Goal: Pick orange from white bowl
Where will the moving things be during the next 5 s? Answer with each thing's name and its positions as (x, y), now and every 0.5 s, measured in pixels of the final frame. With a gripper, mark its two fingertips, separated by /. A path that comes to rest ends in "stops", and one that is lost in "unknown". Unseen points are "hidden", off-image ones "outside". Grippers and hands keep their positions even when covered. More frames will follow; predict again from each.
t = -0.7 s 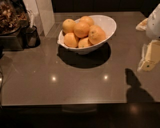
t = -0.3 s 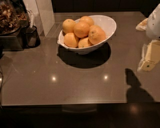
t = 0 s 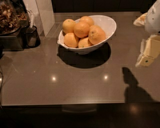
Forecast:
robot gripper: (138, 66)/(134, 23) (125, 51)/(120, 11) (117, 45)/(113, 7) (112, 42)/(109, 7) (106, 40)/(105, 7) (104, 36)/(103, 13) (101, 33)/(100, 18) (97, 39)/(96, 20) (95, 39)/(95, 22) (96, 38)/(97, 22) (97, 39)/(99, 24)

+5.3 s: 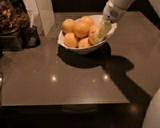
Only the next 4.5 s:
large blemished orange: (97, 36) (97, 36) (97, 36) (97, 36) (96, 35) (97, 34) (99, 30) (103, 25) (113, 19) (125, 25)
robot gripper: (97, 41)/(100, 26) (96, 43)/(99, 27) (95, 42)/(99, 27) (95, 41)/(99, 27) (95, 41)/(98, 27) (95, 40)/(99, 26) (97, 37)/(100, 22) (102, 33)/(103, 16) (112, 27)/(111, 9) (127, 34)/(123, 14)

